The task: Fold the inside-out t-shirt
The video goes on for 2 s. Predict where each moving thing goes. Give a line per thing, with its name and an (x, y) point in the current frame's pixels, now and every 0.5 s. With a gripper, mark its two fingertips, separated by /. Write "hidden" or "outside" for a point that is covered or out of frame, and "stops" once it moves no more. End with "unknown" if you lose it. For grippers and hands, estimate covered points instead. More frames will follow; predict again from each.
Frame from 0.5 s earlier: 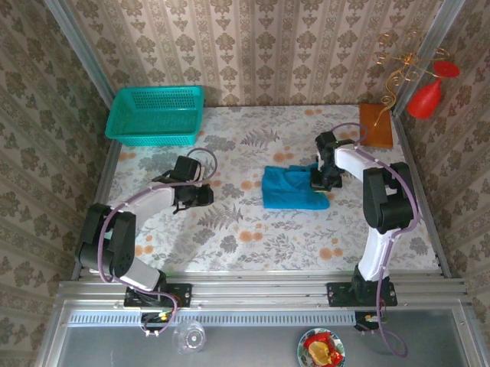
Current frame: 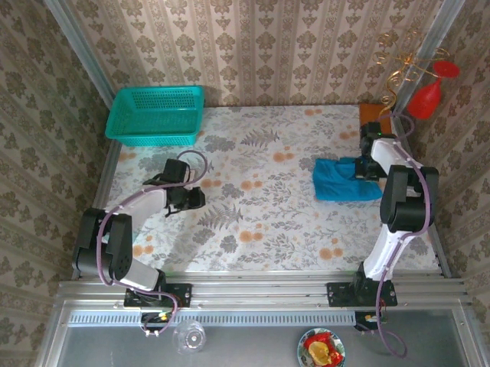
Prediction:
blue folded t-shirt: (346, 180) (370, 165) (374, 162) stops
robot's left gripper: (199, 202)/(203, 202) (190, 202)/(195, 201) (184, 201)/(191, 199) (157, 198)/(183, 191) (144, 182)/(171, 178)
robot's right gripper: (371, 179)/(372, 179) (395, 166)/(395, 166) (398, 160)/(405, 160) (379, 160)/(407, 165) (340, 173)/(367, 176)

